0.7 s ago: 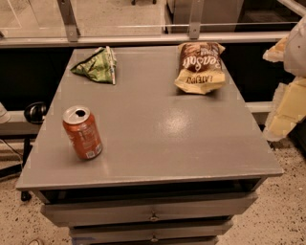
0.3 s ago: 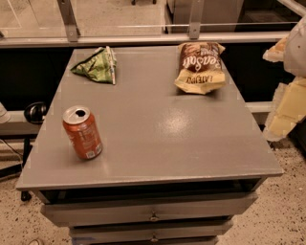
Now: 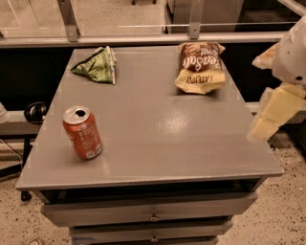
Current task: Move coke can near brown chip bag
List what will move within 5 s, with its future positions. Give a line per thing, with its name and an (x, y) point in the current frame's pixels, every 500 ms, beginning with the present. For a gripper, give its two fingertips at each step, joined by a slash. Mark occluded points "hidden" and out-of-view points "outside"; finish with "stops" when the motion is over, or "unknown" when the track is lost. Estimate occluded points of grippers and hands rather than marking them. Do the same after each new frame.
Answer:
red coke can: (83, 133) (83, 133) (83, 133) (83, 133) (83, 133) (83, 133) (82, 131) (85, 127) (93, 119) (117, 106) (144, 102)
robot gripper: (251, 139)/(254, 63) (197, 151)/(211, 85) (150, 156)/(169, 93) (119, 159)/(141, 95) (117, 165)/(141, 102) (93, 167)/(121, 105) (78, 157)/(99, 112) (74, 146)/(86, 117) (85, 139)/(95, 110) (108, 128)/(120, 97) (134, 123)/(147, 93)

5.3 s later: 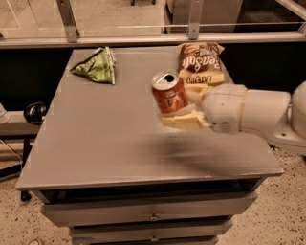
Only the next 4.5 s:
red coke can: (171, 97) (215, 87) (239, 85) (241, 85) (238, 87) (235, 85) (234, 85) stops
robot gripper: (161, 118)/(174, 89) (202, 106)/(219, 80) (224, 101)/(243, 78) (227, 99)/(245, 80) (224, 98)/(241, 82) (219, 96)/(236, 82) (219, 96)/(236, 82) (207, 105)/(239, 82) (199, 114)/(243, 82) (208, 114)/(253, 76)

